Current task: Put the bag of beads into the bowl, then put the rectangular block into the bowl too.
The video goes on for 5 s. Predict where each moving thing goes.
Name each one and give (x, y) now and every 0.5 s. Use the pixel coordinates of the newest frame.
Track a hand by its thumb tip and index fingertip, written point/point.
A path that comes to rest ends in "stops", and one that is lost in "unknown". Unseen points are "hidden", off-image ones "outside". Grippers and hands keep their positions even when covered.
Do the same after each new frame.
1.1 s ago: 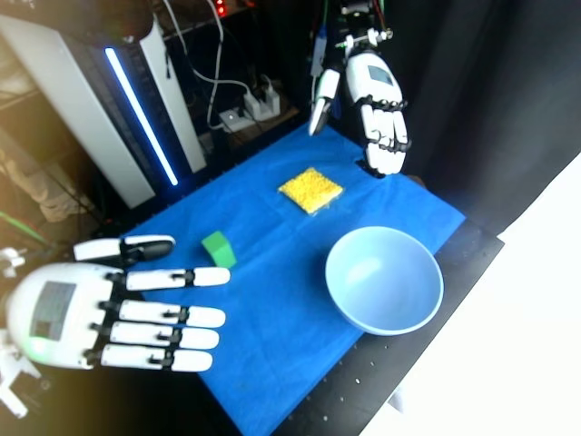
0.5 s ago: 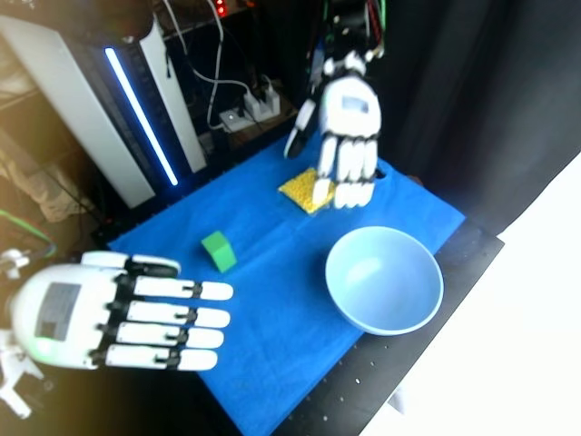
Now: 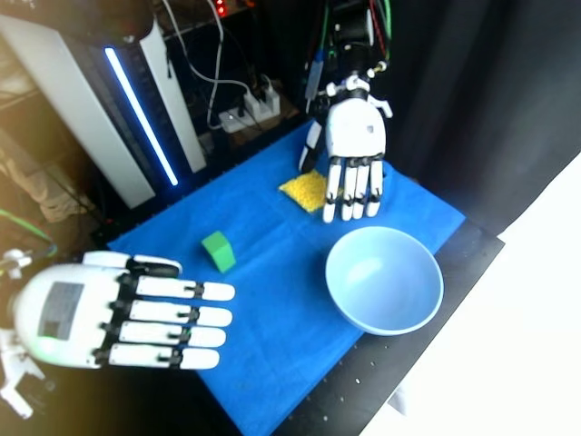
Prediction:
bag of yellow beads: (310, 191) (321, 180) (357, 165) (384, 245) (386, 295) stops
green rectangular block: (219, 251) (219, 251) (219, 251) (219, 251) (219, 251) (219, 251) hidden (228, 254) (254, 245) (348, 233) hidden
left robot hand: (181, 268)/(233, 292) (180, 269)/(232, 297) (183, 270)/(236, 298) (194, 272)/(248, 294) (202, 253)/(260, 266) (202, 229)/(264, 235) (205, 225)/(257, 232) (216, 243)/(244, 250) (239, 233)/(267, 237) (341, 225)/(371, 220) (398, 243)/(451, 242)
right robot hand: (303, 172)/(327, 221) (318, 169)/(336, 189) (352, 146)/(377, 156) (372, 194)/(452, 226) (347, 180)/(436, 211) (323, 137)/(384, 146) (316, 132)/(374, 138) (314, 135)/(371, 141) (309, 136)/(363, 141) (304, 141)/(355, 147) (303, 143)/(361, 149)

